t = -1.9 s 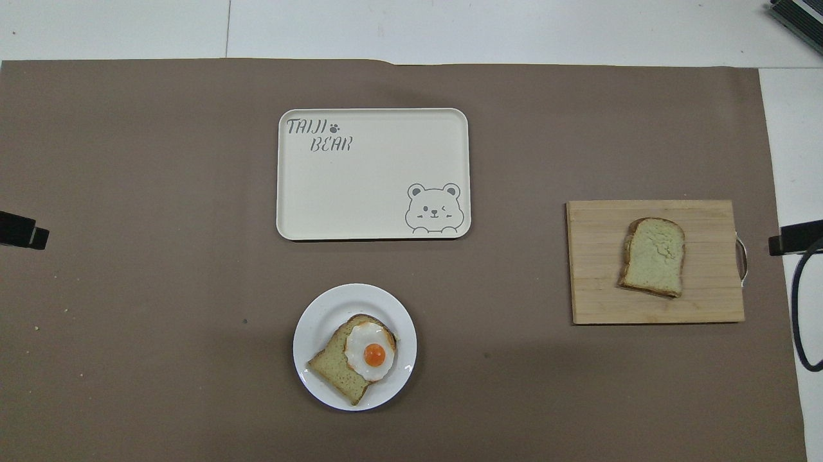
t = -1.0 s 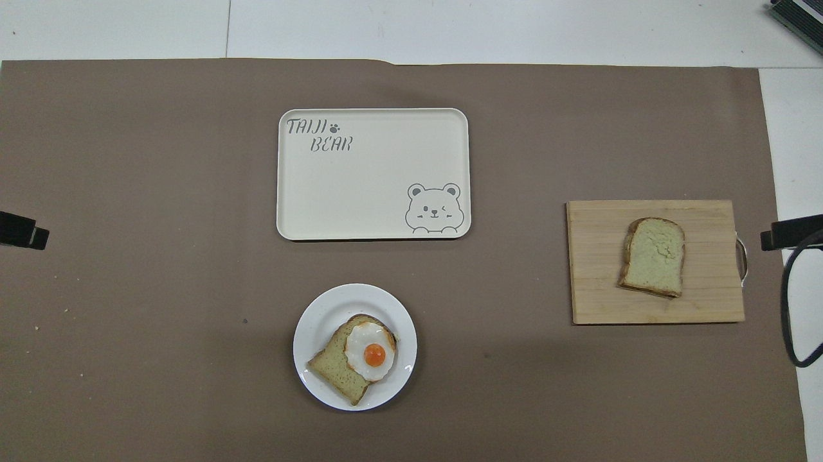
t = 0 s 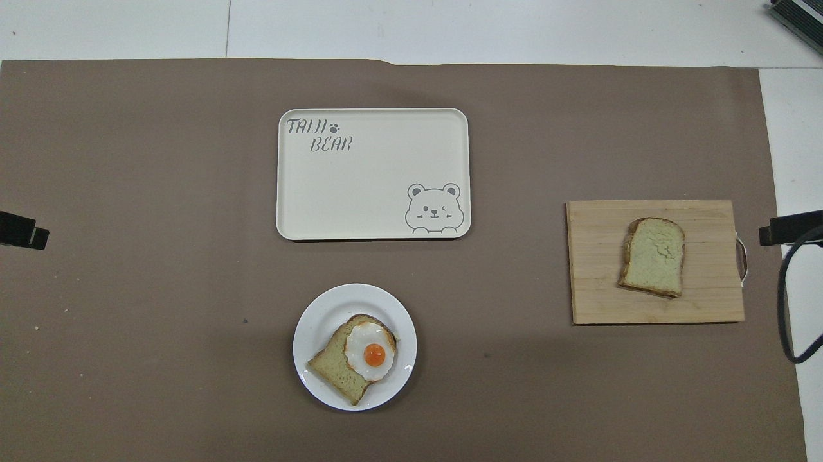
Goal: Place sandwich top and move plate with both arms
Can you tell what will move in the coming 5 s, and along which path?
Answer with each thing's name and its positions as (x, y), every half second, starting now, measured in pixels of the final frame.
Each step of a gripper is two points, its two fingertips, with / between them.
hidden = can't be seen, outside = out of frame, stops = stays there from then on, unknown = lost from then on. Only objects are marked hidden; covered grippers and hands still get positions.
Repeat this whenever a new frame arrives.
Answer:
robot's right gripper: outside/(767, 236) outside/(766, 236) outside/(760, 225) outside/(758, 218) outside/(757, 219) outside/(757, 219) outside/(759, 219) outside/(758, 216) (816, 205)/(745, 206) (783, 200)/(725, 199) (741, 201)/(691, 198)

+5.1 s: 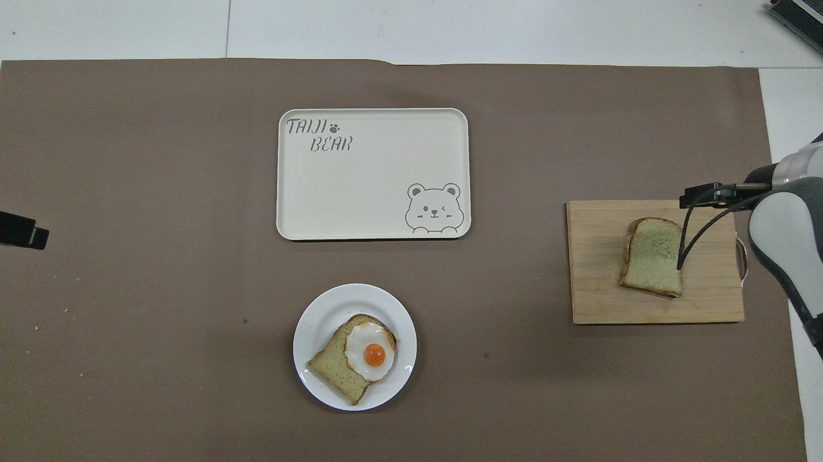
plain bread slice: (653, 257) (653, 257) (653, 257) (653, 257) (653, 257) (654, 255) (652, 256) (648, 262) (632, 274) (600, 281) (550, 293)
robot's right gripper: (731, 205)/(682, 202) (709, 220)/(665, 219) (697, 228)/(657, 228) (684, 235)/(654, 234) (674, 234)/(662, 233) (671, 233)/(665, 233) (672, 231)/(666, 232) (668, 233)/(662, 234) (646, 245)/(640, 247) (606, 249)/(600, 251) (560, 259)/(554, 262)

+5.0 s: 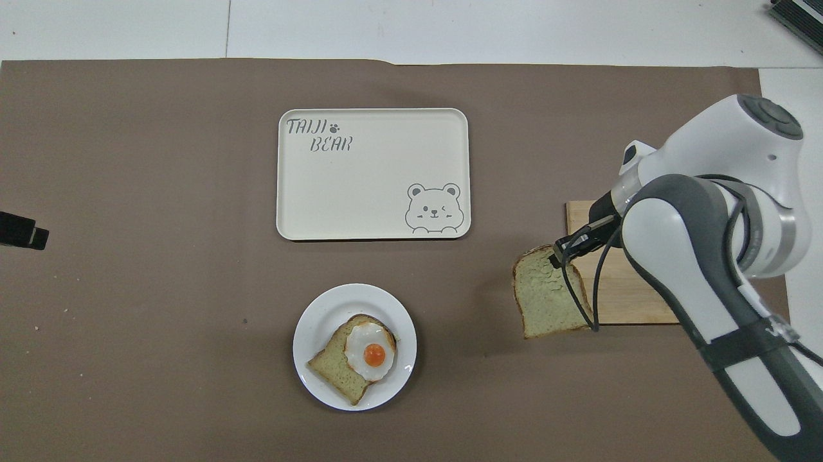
plain bread slice: (550, 293) (490, 303) (428, 324) (378, 345) (359, 348) (346, 343) (351, 348) (350, 341) stops
robot's right gripper: (560, 259)/(554, 262) (499, 270)/(492, 273) (436, 290)/(429, 292) (391, 316)/(383, 318) (377, 319)/(369, 321) (362, 317)/(354, 319) (367, 320)/(360, 322) (368, 311)/(360, 313) (412, 279)/(370, 284) (479, 242)/(434, 237) (568, 202)/(518, 197)

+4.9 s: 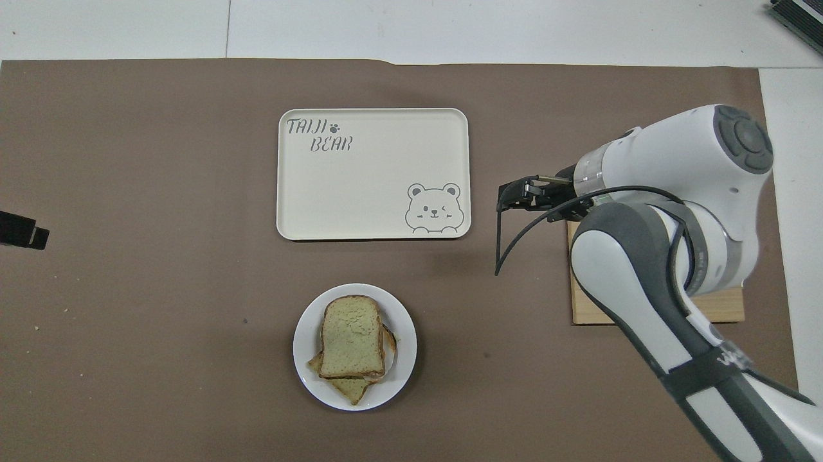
robot's left gripper: (35, 237)/outside (35, 237)/outside (35, 237)/outside (35, 237)/outside (46, 239)/outside (85, 253)/(14, 241) (203, 262)/(156, 255) (258, 293)/(222, 285) (279, 325)/(251, 317) (298, 334)/(276, 328) (302, 334)/(282, 327)
robot's right gripper: (542, 217)/(496, 207) (605, 185)/(548, 185) (690, 193)/(623, 187) (798, 205)/(729, 188) outside/(772, 220) outside/(764, 220) outside/(758, 220) outside/(758, 220) outside/(750, 220) stops

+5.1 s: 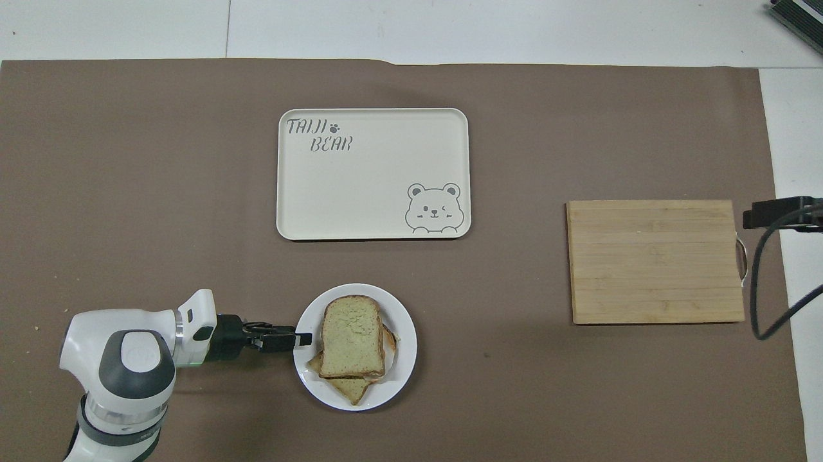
plain bread slice: (351, 338) (353, 344) (360, 347) (363, 318) (359, 232) (359, 172) (371, 154) stops
round white plate: (355, 346) (357, 349) (360, 348) (363, 320) (358, 236) (356, 176) (368, 159) stops
bread slice with fried egg: (354, 358) (354, 361) (357, 360) (361, 333) (358, 248) (358, 189) (371, 170) stops
robot's left gripper: (305, 336)/(287, 330) (314, 345)/(312, 344) (316, 347)/(314, 347) (319, 319)/(318, 318) (315, 236)/(314, 236) (306, 171)/(305, 172) (330, 168)/(328, 169) (330, 167)/(311, 177) (267, 148)/(229, 152) (142, 154)/(81, 142) (43, 178)/outside
robot's right gripper: outside/(750, 220) (811, 223)/(737, 220) (805, 222)/(732, 223) stops

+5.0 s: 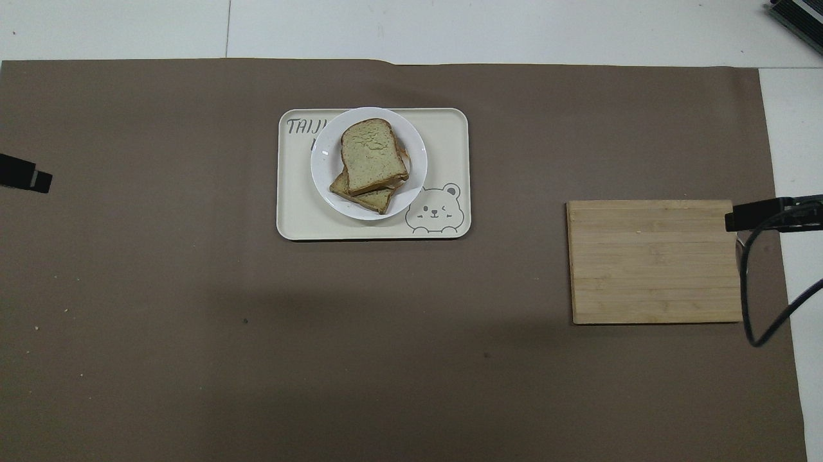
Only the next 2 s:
robot's left gripper: (44, 178)/outside (6, 232)/outside (7, 243)/outside (5, 249)/outside (6, 239)/outside

